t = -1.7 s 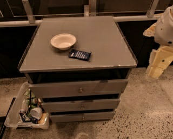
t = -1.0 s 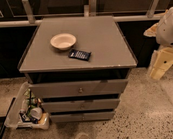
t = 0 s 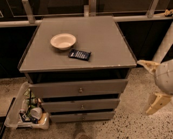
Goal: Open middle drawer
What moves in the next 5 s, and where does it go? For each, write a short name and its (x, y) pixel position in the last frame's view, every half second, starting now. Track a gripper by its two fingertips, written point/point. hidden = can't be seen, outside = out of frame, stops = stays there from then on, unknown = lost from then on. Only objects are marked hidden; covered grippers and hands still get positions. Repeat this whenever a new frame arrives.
robot gripper: (137, 62)/(145, 114) (136, 62)/(145, 114) (127, 66)/(137, 114) (115, 73)/(125, 114) (109, 80)/(118, 118) (112, 88)/(118, 126) (111, 91)/(117, 128) (109, 92)/(115, 127) (106, 93)/(111, 125) (106, 94)/(109, 125) (106, 94)/(108, 124)

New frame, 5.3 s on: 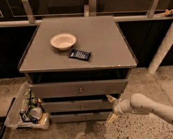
robot gripper: (106, 95)/(107, 123) (104, 94)/(105, 122) (103, 94)/(102, 121) (103, 94)/(101, 117) (102, 94)/(99, 113) (99, 97)/(98, 109) (98, 100)/(98, 108) (99, 101)/(98, 109) (99, 101)/(98, 109) (100, 99)/(99, 114) (101, 97)/(100, 119)

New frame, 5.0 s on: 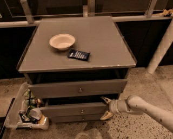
gray drawer with metal knob: (81, 107) (81, 108) (81, 110) (81, 110) (81, 110) (81, 110) (81, 110) (81, 112) (81, 113) (81, 114) (81, 115)
robot gripper: (101, 97)/(100, 119) (100, 101)/(99, 113) (100, 105)/(99, 113) (100, 107)/(100, 116) (101, 107)/(100, 116) (101, 106)/(101, 119) (104, 101)/(105, 128) (103, 107)/(103, 125) (102, 113)/(102, 122) (102, 115)/(102, 124) (102, 116)/(102, 125)

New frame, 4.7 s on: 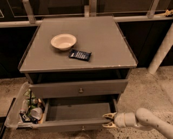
robot gripper: (102, 116)/(102, 125) (102, 116)/(102, 125) (102, 115)/(102, 126) (101, 114)/(101, 127) (101, 116)/(100, 128) (101, 119)/(101, 129) (101, 120)/(100, 129) (101, 120)/(100, 129) (100, 120)/(100, 133) (100, 120)/(100, 135) (100, 120)/(100, 133)

